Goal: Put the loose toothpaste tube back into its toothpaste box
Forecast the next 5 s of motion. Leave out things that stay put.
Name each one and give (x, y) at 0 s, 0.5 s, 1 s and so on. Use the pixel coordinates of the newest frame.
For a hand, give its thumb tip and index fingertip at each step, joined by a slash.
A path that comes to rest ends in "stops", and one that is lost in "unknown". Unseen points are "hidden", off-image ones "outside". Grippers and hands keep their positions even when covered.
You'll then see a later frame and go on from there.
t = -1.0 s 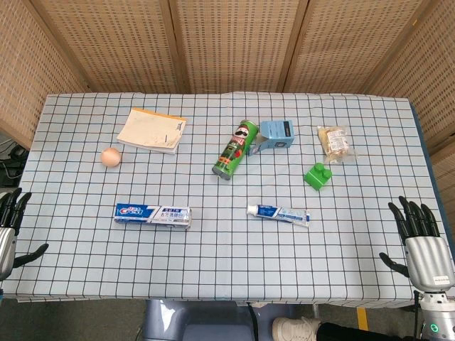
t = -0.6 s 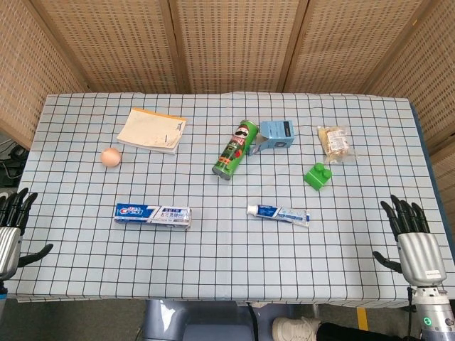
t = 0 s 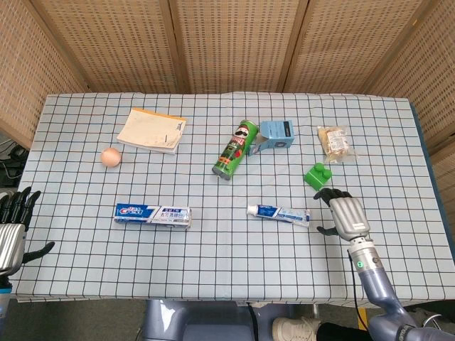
toothpaste tube: (278, 215) (278, 215) (278, 215) (278, 213) (278, 212) (287, 211) (291, 215) (296, 216) (296, 211) (290, 191) (261, 191)
blue and white toothpaste box: (153, 215) (153, 215) (153, 215) (153, 215) (153, 215) (153, 215) (153, 215) (153, 215) (156, 210) (168, 200) (179, 195)
left robot hand: (54, 243)/(40, 191) (54, 242)/(41, 190) (53, 242)/(39, 190) (53, 242)/(38, 190) (55, 242)/(42, 190) (95, 232)/(101, 185) (134, 227)/(146, 190) (148, 226)/(156, 200) (154, 219)/(154, 201) (171, 210)/(166, 189) (184, 206)/(180, 184)
right robot hand: (317, 228)/(314, 198) (291, 224)/(289, 203) (285, 224)/(284, 207) (284, 222)/(284, 208) (284, 222)/(286, 210) (294, 220)/(294, 208) (299, 224)/(299, 212) (304, 225)/(304, 212) (305, 220)/(305, 208) (300, 202)/(301, 189) (273, 200)/(271, 186)

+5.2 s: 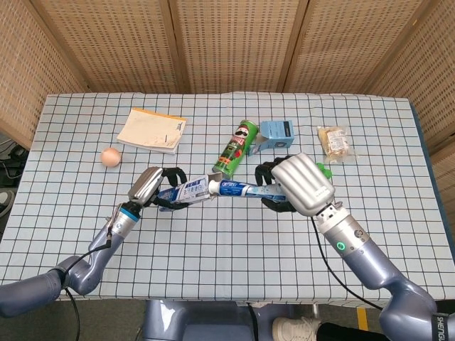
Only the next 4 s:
toothpaste tube: (250, 190) (243, 195) (227, 202) hidden hidden hidden hidden hidden hidden
blue and white toothpaste box: (184, 193) (181, 196) (192, 204) (201, 208) (204, 205) (183, 205) (162, 211) (163, 216) (164, 217)
left robot hand: (188, 205)/(185, 182) (186, 207)/(183, 185) (197, 215)/(194, 193) (210, 217)/(200, 193) (208, 215)/(200, 192) (183, 215)/(179, 194) (163, 220)/(159, 202) (161, 224)/(165, 196) (137, 220)/(136, 174)
right robot hand: (262, 200)/(259, 185) (255, 203)/(252, 189) (244, 209)/(238, 194) (225, 198)/(200, 176) (243, 169)/(217, 142) (307, 174)/(292, 134) (338, 212)/(329, 165) (340, 221)/(333, 176) (351, 232)/(349, 185)

